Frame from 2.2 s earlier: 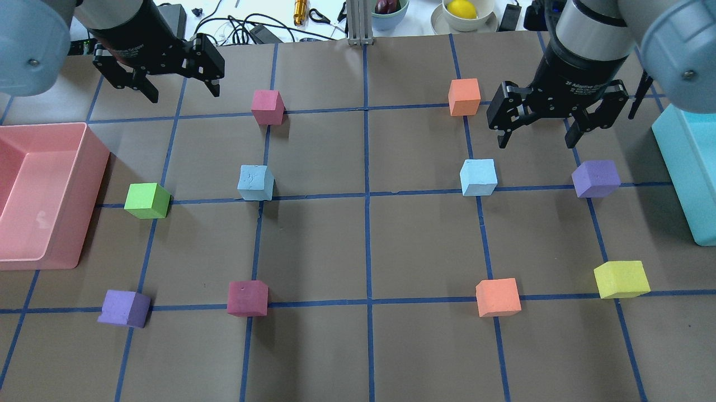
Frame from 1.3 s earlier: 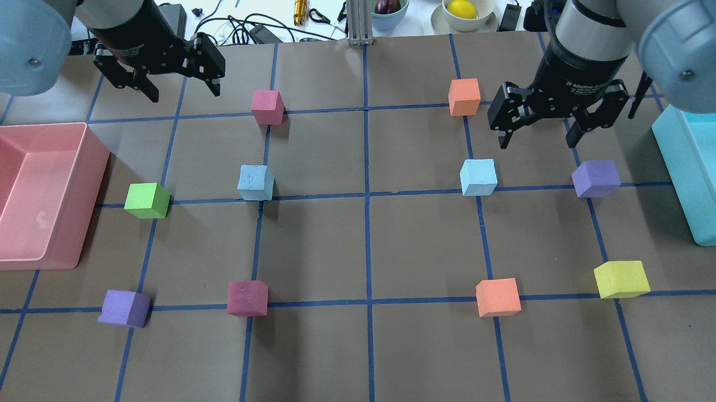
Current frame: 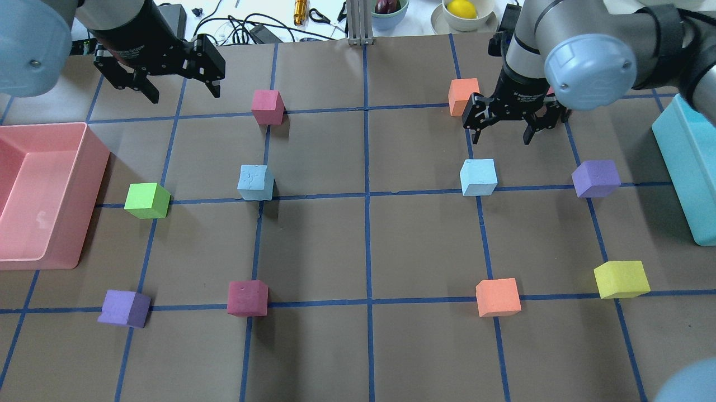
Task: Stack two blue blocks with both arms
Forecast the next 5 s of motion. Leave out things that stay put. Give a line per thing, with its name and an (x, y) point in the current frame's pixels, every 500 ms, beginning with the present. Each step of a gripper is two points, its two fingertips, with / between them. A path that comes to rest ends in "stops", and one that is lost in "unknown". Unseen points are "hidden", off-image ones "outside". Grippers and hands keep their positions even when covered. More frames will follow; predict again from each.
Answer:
light blue block: (479, 178) (479, 178) (479, 178) (477, 178) (476, 175) (447, 174) (391, 201) (371, 216) stops
robot's left gripper: (160, 99)/(216, 93) (160, 99)/(216, 93) (160, 99)/(216, 94) (160, 99)/(216, 94) (160, 99)/(216, 94) (159, 99)/(216, 94) (159, 99)/(216, 94) (160, 99)/(216, 93) (160, 100)/(216, 95) (171, 122)/(224, 117) (201, 149)/(246, 145)
robot's right gripper: (476, 140)/(524, 141) (465, 152)/(507, 153) (459, 173)/(500, 174) (459, 170)/(496, 170) (466, 170)/(489, 170) (436, 167)/(461, 168) (379, 194)/(402, 195) (357, 210)/(379, 210) (357, 215)/(379, 216) (357, 214)/(378, 215) (347, 204)/(387, 205)

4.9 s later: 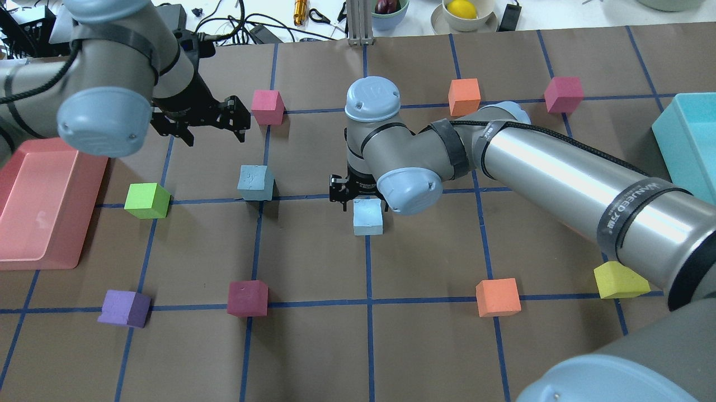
light blue block: (256, 182) (256, 182) (261, 181) (267, 181) (278, 181) (332, 189) (356, 199) (365, 204) stops
robot's left gripper: (193, 142)/(240, 138) (219, 171)/(259, 168) (227, 179)/(265, 176) (235, 184)/(270, 181) (266, 181)/(286, 178) (322, 190)/(342, 186) (346, 199)/(367, 194) (352, 203)/(374, 198) (354, 208)/(381, 201) (340, 190)/(383, 180) (257, 128)/(308, 123)
robot's right gripper: (351, 208)/(384, 208) (361, 180)/(403, 182) (425, 146)/(473, 147) (458, 137)/(509, 136) (479, 130)/(535, 131) (487, 123)/(546, 125) (491, 123)/(551, 125) (492, 131)/(552, 130) (493, 137)/(553, 134) stops

